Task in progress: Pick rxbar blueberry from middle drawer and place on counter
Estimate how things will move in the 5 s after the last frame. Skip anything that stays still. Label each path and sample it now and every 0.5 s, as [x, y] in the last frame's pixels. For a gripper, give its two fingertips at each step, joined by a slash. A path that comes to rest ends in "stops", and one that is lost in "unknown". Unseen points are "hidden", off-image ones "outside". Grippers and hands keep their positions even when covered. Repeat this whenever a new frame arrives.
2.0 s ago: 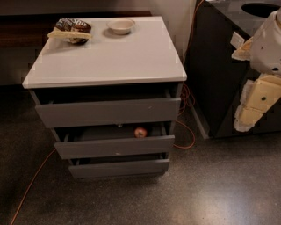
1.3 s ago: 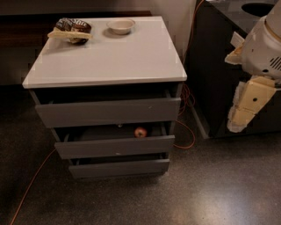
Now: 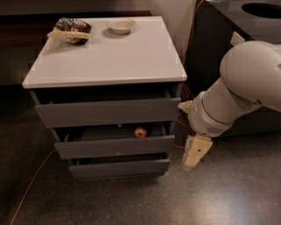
robot gripper: [179, 105]/[187, 168] [168, 117]/[176, 175] [158, 125]/[166, 179] [152, 130]/[159, 181] [150, 131]/[157, 180] [147, 133]/[154, 179] [144, 133]/[151, 176] [140, 131]/[148, 170] [140, 131]/[145, 167] [140, 132]/[143, 160] [141, 134]/[140, 150]

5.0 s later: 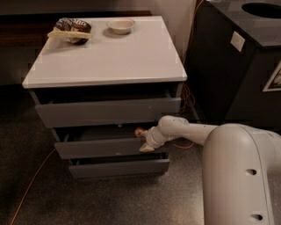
blueberry rxbar: [120, 120] [120, 123] [120, 127] [120, 127] [120, 127] [120, 128] [120, 128] [120, 129] [120, 130] [120, 131] [120, 132]
gray drawer: [115, 139] [114, 142] [114, 145] [114, 145] [114, 145] [114, 145] [114, 146] [114, 146] [114, 147] stops
red apple: [140, 133] [141, 136] [141, 140] [141, 140] [141, 140] [141, 141] [141, 141] [141, 142] [141, 143] [141, 145] [142, 147]
robot gripper: [141, 134]/[140, 150] [141, 138]/[141, 149] [141, 143]/[140, 155] [141, 143]/[140, 155] [141, 143]/[140, 155] [141, 143]/[140, 155] [141, 144]/[139, 156] [140, 145]/[139, 157] [140, 146]/[139, 158] [139, 148]/[137, 161] [137, 151]/[137, 163]

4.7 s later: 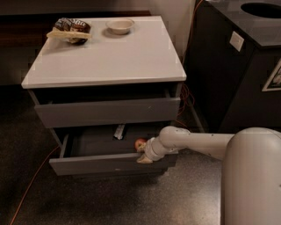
red apple: [141, 145] [142, 148] [141, 149] [141, 148] [143, 149] [142, 151] stops
robot gripper: [138, 149]/[137, 161] [137, 151]/[137, 163] [137, 152]/[137, 164] [137, 152]/[136, 164] [137, 153]/[136, 165] [136, 155]/[136, 166] [136, 156]/[135, 168] stops

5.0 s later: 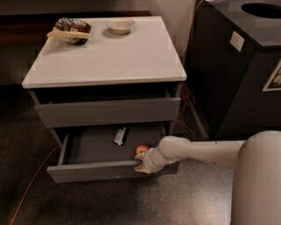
blueberry rxbar: [121, 136] [121, 139] [121, 142] [121, 147] stops
gray drawer: [114, 153] [114, 155] [114, 158] [114, 161] stops
red apple: [142, 152] [143, 156] [144, 160] [144, 166] [144, 168] [145, 168] hidden [145, 169] stops
robot gripper: [135, 157]/[135, 169] [135, 161]/[136, 191] [135, 165]/[137, 214] [134, 172]/[136, 222] [132, 172]/[133, 223] [128, 165]/[130, 217] [124, 151]/[124, 202] [125, 137]/[114, 181] [126, 135]/[110, 176] [127, 137]/[107, 175] [129, 140]/[102, 168]

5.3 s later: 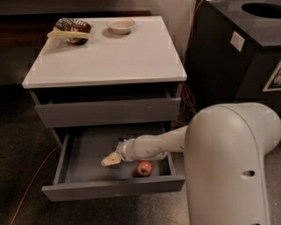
blueberry rxbar: [121, 149] [121, 149] [121, 149] hidden hidden hidden hidden hidden hidden [111, 141] [105, 136]
robot gripper: [131, 141]/[102, 163] [134, 143]/[105, 159] [136, 145]/[105, 157] [135, 147]/[103, 157] [131, 147]/[106, 155] [126, 147]/[111, 152] [120, 147]/[115, 150] [118, 145]/[114, 147] [115, 142]/[112, 145] [111, 138]/[109, 142] [105, 133]/[102, 137]

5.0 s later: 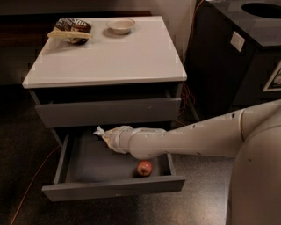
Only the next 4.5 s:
blueberry rxbar: [105, 136] [101, 128] [97, 123] [94, 115] [91, 106] [90, 94] [91, 78] [101, 62] [108, 56] [112, 56]
robot gripper: [105, 133]/[102, 137] [101, 126]/[99, 129] [98, 120]/[96, 124] [95, 111]/[93, 115] [92, 102]/[90, 107] [91, 90]/[89, 95] [94, 73]/[91, 77] [101, 55]/[99, 60] [108, 50]/[106, 54] [112, 49]/[110, 53]

